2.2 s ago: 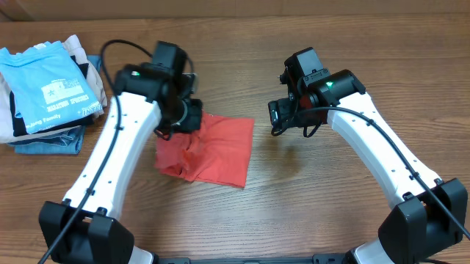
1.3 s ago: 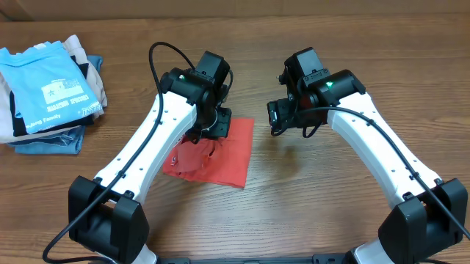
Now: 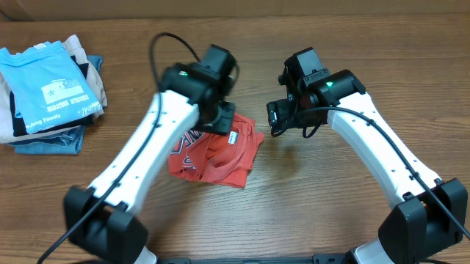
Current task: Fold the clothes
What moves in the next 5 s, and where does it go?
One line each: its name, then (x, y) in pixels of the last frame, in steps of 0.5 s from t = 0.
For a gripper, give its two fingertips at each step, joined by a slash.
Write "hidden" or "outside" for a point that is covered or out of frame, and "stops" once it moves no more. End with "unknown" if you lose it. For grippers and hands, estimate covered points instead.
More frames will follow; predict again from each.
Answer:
robot's left gripper: (208, 125)/(223, 128) (153, 119)/(168, 117) (146, 126)/(163, 123) (145, 126)/(163, 123) (145, 126)/(163, 123) (145, 134)/(162, 131) (157, 137)/(173, 135) (175, 140)/(186, 139) (176, 157)/(188, 156) (178, 170)/(189, 169) (178, 169)/(189, 168)
robot's right gripper: (270, 124)/(300, 119) (235, 133)/(260, 122) (203, 149)/(220, 141) (200, 149)/(213, 144) (220, 154)/(221, 154) (245, 147)/(246, 147) (252, 150)/(261, 149) (234, 114)/(243, 111) (236, 126)/(236, 126) (261, 129)/(261, 129) (269, 131)/(278, 130)

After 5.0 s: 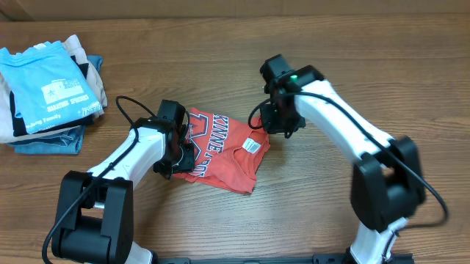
red printed T-shirt: (221, 150) (221, 150) (221, 150) (221, 151) (218, 153) (215, 155) (214, 156) (217, 162) (214, 172) stops
robot's left gripper: (178, 169)/(189, 168) (175, 168)/(189, 166) (175, 168)/(189, 166) (175, 168)/(189, 166) (173, 176)/(182, 175) (167, 131)/(173, 131) (184, 105)/(187, 105) (178, 132)/(183, 132) (163, 181)/(164, 181) (157, 137)/(187, 134) (188, 133)/(213, 136)
robot's right gripper: (269, 131)/(278, 130) (238, 155)/(246, 152) (234, 168)/(246, 163) (240, 199)/(240, 199) (255, 197)/(260, 194) (244, 174)/(251, 172) (232, 176)/(239, 175) (234, 175)/(242, 174) (248, 155)/(257, 155) (254, 151)/(265, 150) (255, 153)/(267, 152)

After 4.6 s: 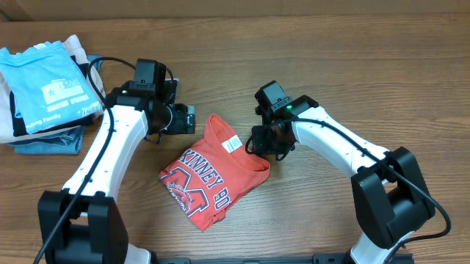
red printed T-shirt: (214, 174) (214, 174) (214, 174) (216, 182) (217, 184) (163, 120) (129, 100) (70, 75) (46, 79) (38, 88) (32, 89)
robot's left gripper: (163, 127)/(193, 125) (192, 136)/(216, 140) (206, 138)/(219, 140) (212, 149)/(226, 151) (220, 154)/(220, 154) (169, 99)/(170, 99) (115, 74)/(116, 74) (38, 45)/(39, 45) (8, 56)/(9, 55) outside/(10, 60) outside/(31, 51)
robot's right gripper: (254, 151)/(266, 151) (255, 153)/(267, 152) (256, 154)/(268, 154) (259, 153)/(272, 153) (266, 151)/(278, 151) (295, 140)/(308, 141) (312, 128)/(326, 130) (313, 131)/(327, 133) (314, 135)/(328, 137) (314, 135)/(328, 137) (309, 126)/(328, 129)

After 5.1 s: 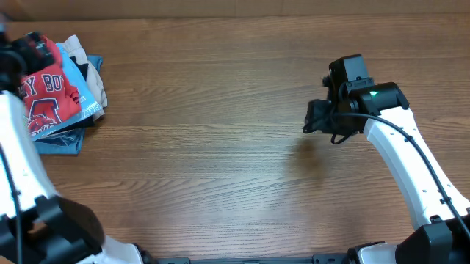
robot's left gripper: (10, 60)/(51, 44) (107, 93)/(147, 87) (101, 110)/(141, 102) (92, 152)/(140, 149) (97, 172)/(144, 168) (101, 181)/(147, 176) stops
robot's right gripper: (305, 120)/(327, 123) (288, 88)/(322, 87) (305, 101)/(342, 103) (335, 136)/(374, 140) (339, 159)/(379, 166) (344, 159)/(383, 167) (349, 159)/(386, 164) (343, 144)/(379, 145) (333, 150)/(370, 148) stops

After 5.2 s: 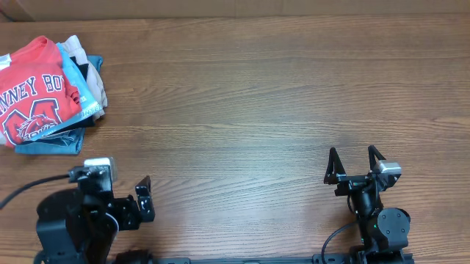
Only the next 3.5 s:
robot's left gripper: (101, 184)/(147, 179) (121, 167)/(163, 168) (124, 152)/(164, 153) stops

